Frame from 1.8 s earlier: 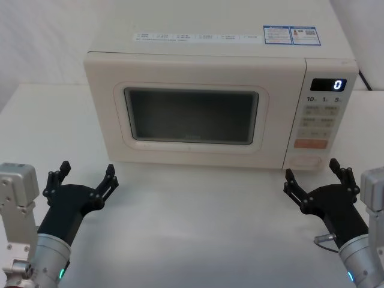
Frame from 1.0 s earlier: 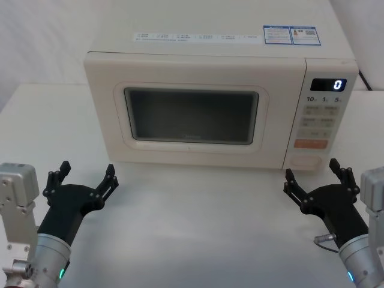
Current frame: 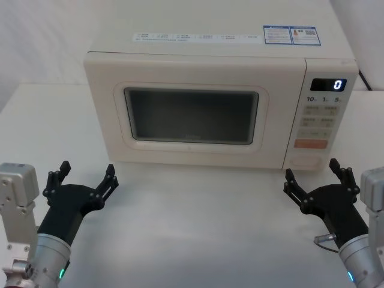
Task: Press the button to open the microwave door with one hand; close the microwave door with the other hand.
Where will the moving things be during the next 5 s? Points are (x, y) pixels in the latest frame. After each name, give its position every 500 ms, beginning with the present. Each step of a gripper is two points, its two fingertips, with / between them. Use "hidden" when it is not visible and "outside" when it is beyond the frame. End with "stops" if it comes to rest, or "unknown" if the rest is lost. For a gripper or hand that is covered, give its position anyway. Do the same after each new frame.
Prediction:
right gripper: (289, 170)/(333, 160) (296, 169)/(327, 163) (304, 168)/(320, 165) (310, 167)/(315, 167) (310, 167)/(315, 167) (311, 167)/(315, 166) (308, 165)/(312, 164) (306, 163)/(310, 162) (307, 162)/(311, 162) stops

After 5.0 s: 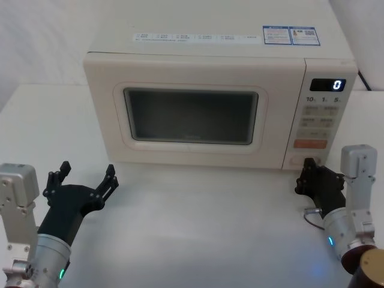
cream microwave door with window: (194, 110) (192, 109) (191, 130) (157, 163) (130, 174) stops
right gripper: (307, 159)/(311, 159) (304, 155)/(309, 155) (301, 156)/(306, 156) (304, 156)/(309, 156) (315, 165)/(320, 165) (330, 171)/(337, 171) (332, 170)/(353, 168) (330, 169)/(367, 165) (328, 168)/(370, 164) stops

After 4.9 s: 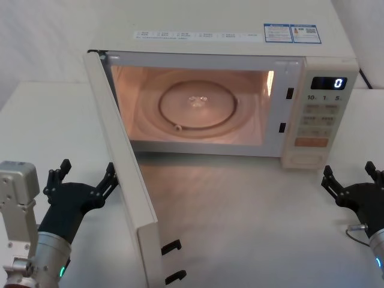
left gripper: (67, 161)/(111, 164) (67, 162)/(111, 165) (67, 163)/(111, 166) (67, 163)/(111, 166) (67, 163)/(111, 166) (67, 162)/(111, 165) (67, 161)/(111, 164) (69, 161)/(108, 164) (77, 163)/(99, 164) (84, 166)/(91, 166) (85, 167)/(89, 167)

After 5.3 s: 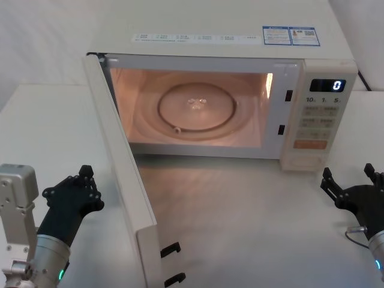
cream microwave door with window: (128, 175) (128, 175) (128, 175) (128, 175) (131, 174) (149, 172) (172, 163) (183, 151) (189, 141) (192, 132) (194, 124)
left gripper: (85, 167)/(89, 167) (81, 167)/(86, 167) (78, 166)/(82, 167) (83, 156)/(88, 158) (106, 152)/(111, 155) (125, 148)/(130, 151) (151, 135)/(156, 138) (167, 126)/(171, 128) (177, 118)/(182, 121) (188, 108)/(193, 110) (197, 97)/(201, 99)

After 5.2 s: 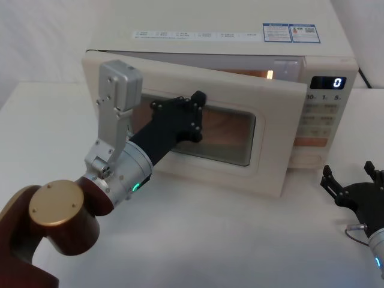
cream microwave door with window: (194, 121) (195, 118) (195, 116) (195, 114) (195, 112) stops
left gripper: (199, 92)/(204, 95) (200, 88)/(205, 90) (196, 86)/(201, 88) (196, 84)/(201, 86) (198, 82)/(203, 84) (197, 80)/(202, 82) (196, 78)/(201, 80) (176, 102)/(181, 104) (150, 128)/(155, 130) (132, 151)/(136, 153) (127, 159)/(132, 161)

